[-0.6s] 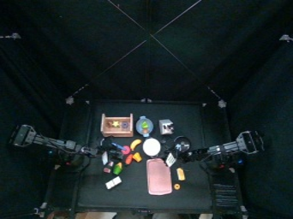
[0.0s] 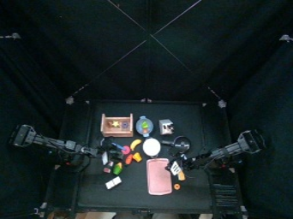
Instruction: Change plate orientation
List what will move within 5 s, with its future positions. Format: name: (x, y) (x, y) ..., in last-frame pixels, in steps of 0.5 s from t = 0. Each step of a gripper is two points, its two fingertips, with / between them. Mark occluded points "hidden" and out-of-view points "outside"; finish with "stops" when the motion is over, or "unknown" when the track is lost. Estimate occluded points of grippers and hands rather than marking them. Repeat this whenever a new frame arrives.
orange toy donut: (177, 187) (177, 187) (177, 187) (177, 187) (177, 187) (180, 185) (187, 184) (193, 182) stops
right gripper: (168, 167)/(168, 154) (169, 170)/(168, 157) (170, 172)/(169, 161) (170, 173)/(169, 164) (169, 173)/(169, 168) (167, 172)/(167, 169) (164, 171)/(165, 168) (161, 169)/(162, 167) (157, 168)/(157, 165) (153, 166)/(154, 164) (152, 165)/(152, 163)

